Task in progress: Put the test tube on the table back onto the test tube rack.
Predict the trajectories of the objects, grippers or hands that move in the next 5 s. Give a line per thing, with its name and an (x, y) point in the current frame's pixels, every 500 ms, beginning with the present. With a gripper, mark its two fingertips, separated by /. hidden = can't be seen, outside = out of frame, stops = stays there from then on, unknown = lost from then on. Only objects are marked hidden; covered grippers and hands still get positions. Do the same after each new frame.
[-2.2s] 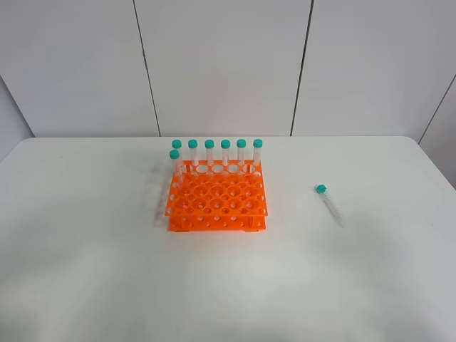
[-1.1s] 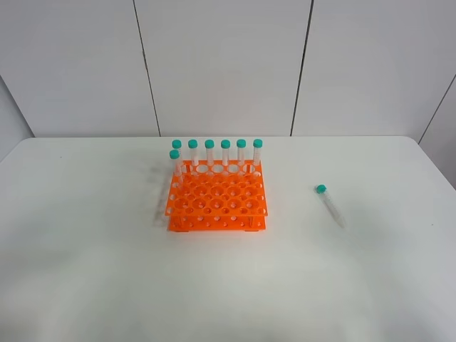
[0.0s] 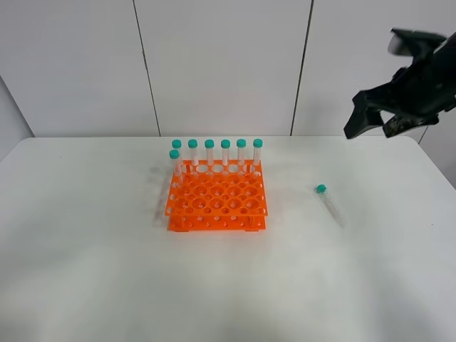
right gripper: (347, 135)/(386, 134) (321, 196)/(355, 190) (322, 204)/(356, 198) (324, 212)/(357, 207) (330, 216)/(363, 213) (328, 221)/(360, 218) (330, 222)/(360, 219) (333, 222)/(360, 219) (338, 223)/(359, 221) (343, 224)/(357, 222) (344, 219)/(351, 218)

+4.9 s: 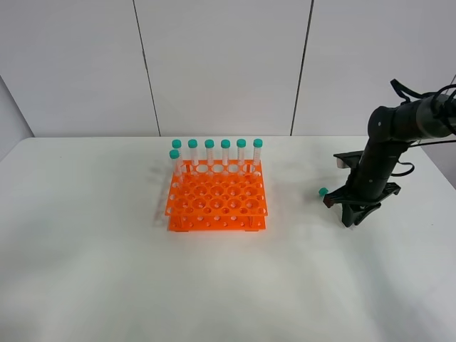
clear test tube with teal cap: (336, 209) (317, 164) (298, 119) (233, 56) (171, 62) (190, 113) (217, 137) (225, 143) (225, 142) stops
left gripper: outside outside outside outside outside outside outside outside outside (115, 135)/(73, 97) (162, 129)/(125, 92)
right gripper: (347, 225)/(355, 224) (326, 185)/(334, 185) (304, 144)/(313, 147) (239, 104)/(245, 87) (175, 138)/(183, 95) (192, 188)/(199, 140) (217, 215)/(222, 164) (224, 220)/(229, 170) (224, 220)/(229, 168) stops

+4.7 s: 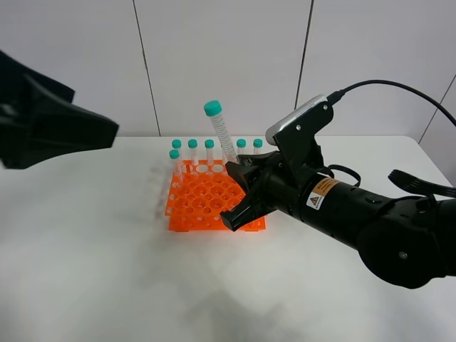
clear test tube with teal cap: (225, 140) (226, 137) (226, 137) (226, 136) (226, 135) (227, 133) (227, 132) (228, 131) (228, 129) stops
left gripper: (115, 135)/(73, 97) (198, 124)/(166, 89) (228, 119)/(206, 89) (235, 121)/(216, 94) (236, 112)/(216, 86) (237, 104)/(215, 78) (239, 100)/(218, 79) (242, 98)/(223, 81) (243, 96)/(224, 81) stops
right gripper: (224, 219)/(229, 167) (224, 216)/(229, 164) (224, 216)/(229, 164) (224, 216)/(229, 164) (224, 215)/(229, 163) (224, 214)/(229, 162) (220, 199)/(234, 158) (215, 180)/(239, 154) (221, 186)/(249, 165) (238, 213)/(263, 188) (296, 215)/(301, 192)

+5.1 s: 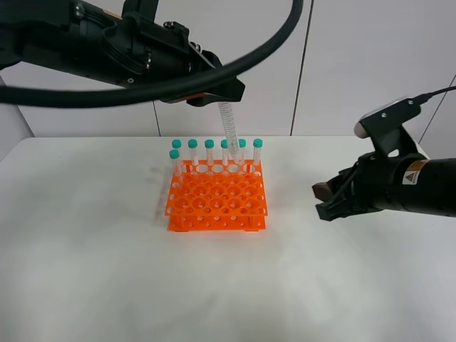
clear test tube with teal cap: (229, 127) (229, 127) (229, 127) (229, 127) (229, 128) (228, 130) (227, 133) (226, 137) stops
left gripper: (242, 93)/(224, 78) (242, 93)/(224, 78) (242, 93)/(224, 78) (242, 93)/(224, 78) (242, 93)/(224, 79) (242, 96)/(224, 81) (241, 100)/(224, 86) (241, 105)/(223, 91) (240, 111)/(222, 96) stops
right gripper: (318, 211)/(315, 189) (377, 184)/(382, 173) (400, 175)/(420, 160) (417, 138)/(449, 117) outside outside outside outside outside outside outside

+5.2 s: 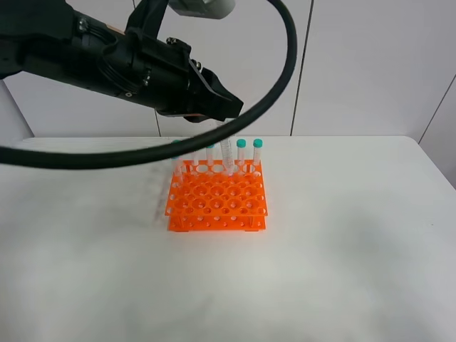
clear test tube with teal cap: (225, 138) (214, 141) (202, 145) (191, 149) (191, 151) (191, 154) (191, 159) (192, 163) (191, 169) (192, 174) (192, 176)
left gripper: (240, 109)/(222, 95) (230, 115)/(213, 103) (220, 122)/(204, 112) (210, 128)/(195, 121) (210, 128)/(195, 122) (211, 131)/(196, 125) (212, 137)/(197, 130) (212, 143)/(198, 135) (213, 150)/(199, 142) (214, 155)/(200, 147) (215, 157)/(201, 147)

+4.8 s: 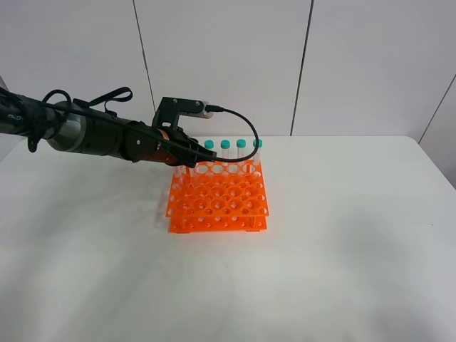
left gripper: (214, 157)/(200, 149) (216, 157)/(202, 145) (213, 143)/(200, 130) (188, 116)/(175, 103) (120, 123)/(112, 104) (95, 120)/(83, 98) (72, 118)/(53, 93) outside outside outside outside

